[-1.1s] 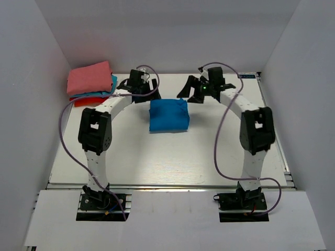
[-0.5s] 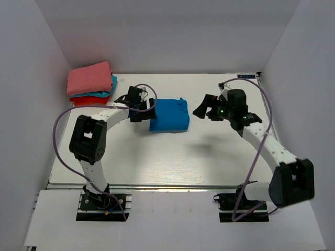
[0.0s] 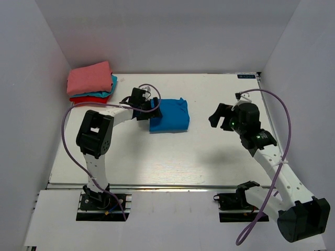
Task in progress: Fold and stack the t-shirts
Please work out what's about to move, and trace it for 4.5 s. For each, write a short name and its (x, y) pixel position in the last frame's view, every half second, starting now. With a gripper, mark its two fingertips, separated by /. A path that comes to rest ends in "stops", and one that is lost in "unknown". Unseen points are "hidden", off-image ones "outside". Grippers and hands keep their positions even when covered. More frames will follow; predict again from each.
folded blue t-shirt: (169, 115) (172, 114) (161, 111) (142, 91) (119, 61) (104, 66) (93, 68) (89, 74) stops
robot's left gripper: (149, 119)/(162, 116) (160, 116)/(162, 116) (154, 114)/(154, 114) (137, 83)/(137, 83) (111, 56)/(111, 56) (95, 61)/(95, 61) (79, 61)/(79, 61) (67, 65)/(84, 65) (95, 80)/(111, 77) (137, 123)/(154, 125)
robot's right gripper: (210, 118)/(225, 120) (213, 121)/(229, 123) (218, 120)/(234, 123) (220, 120)/(236, 124) (221, 118)/(238, 122) (221, 118)/(238, 122) (219, 118)/(236, 122) (217, 119)/(233, 123) (213, 121)/(229, 124) (214, 134)/(229, 138)

